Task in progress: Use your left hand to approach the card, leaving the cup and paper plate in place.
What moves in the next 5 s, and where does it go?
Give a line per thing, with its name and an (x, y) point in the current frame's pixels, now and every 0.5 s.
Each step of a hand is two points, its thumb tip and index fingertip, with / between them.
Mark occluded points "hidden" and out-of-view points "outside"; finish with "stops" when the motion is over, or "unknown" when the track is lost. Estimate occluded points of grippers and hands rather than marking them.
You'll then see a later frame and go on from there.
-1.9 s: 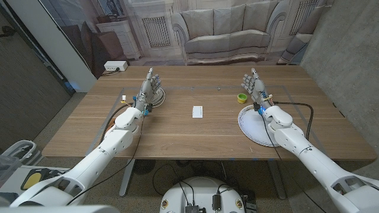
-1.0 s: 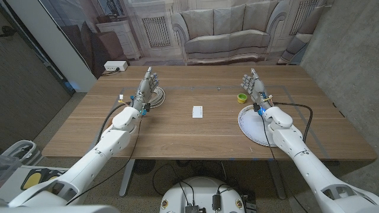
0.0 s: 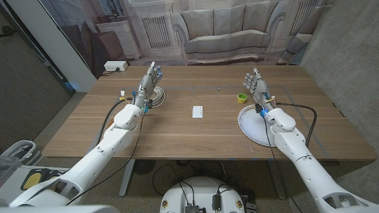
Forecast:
left robot hand: (154, 62)/(159, 67) (155, 62)/(160, 66) (158, 61)/(162, 64) (160, 60)/(164, 62) (163, 60)/(166, 60) (168, 61)/(169, 60) (172, 63)/(172, 60) (177, 64)/(175, 60) (181, 66)/(178, 60) (185, 69)/(181, 61) (189, 71)/(184, 63)

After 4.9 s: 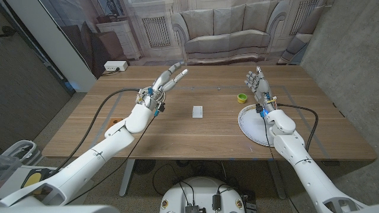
left robot hand: (188, 70)/(183, 62) (192, 74)/(187, 65) (197, 77)/(190, 67) (200, 80)/(193, 69) (202, 82)/(194, 70) (205, 85)/(196, 72) (208, 87)/(199, 73) (210, 89)/(201, 75) (211, 92)/(203, 78) (212, 95)/(204, 81) (213, 98)/(204, 85)

